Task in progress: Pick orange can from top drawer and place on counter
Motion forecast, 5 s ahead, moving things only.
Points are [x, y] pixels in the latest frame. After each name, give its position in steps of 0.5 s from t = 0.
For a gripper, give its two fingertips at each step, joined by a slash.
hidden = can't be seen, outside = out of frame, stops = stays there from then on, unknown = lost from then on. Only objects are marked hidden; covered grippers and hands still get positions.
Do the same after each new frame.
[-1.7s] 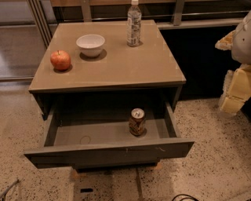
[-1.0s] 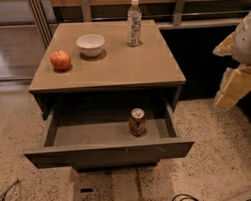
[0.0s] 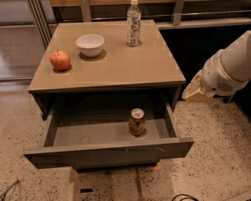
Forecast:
robot gripper: [183, 99]/[182, 96] [175, 104]/[174, 101] [167, 109]/[166, 107] [160, 113]/[160, 111] [152, 122]/[156, 108] [145, 129]/[154, 104] [142, 130]/[152, 107] [139, 131]/[150, 109] [133, 132]/[147, 107] [128, 130]/[141, 106] [127, 127]/[137, 108]

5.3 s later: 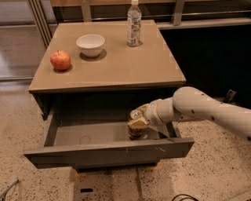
orange patterned can: [136, 123] [136, 123] [135, 122] [131, 106] [127, 89] [127, 85] [126, 73] [124, 64] [123, 62] stops
robot gripper: [128, 124]/[135, 110] [128, 124]/[134, 109] [127, 122]/[133, 108] [122, 105]/[130, 90] [118, 87]/[126, 71] [117, 83]/[126, 67] [115, 69]/[125, 54] [113, 60]/[123, 46] [113, 58]/[122, 44] [113, 59]/[122, 45] [115, 59]/[123, 46]

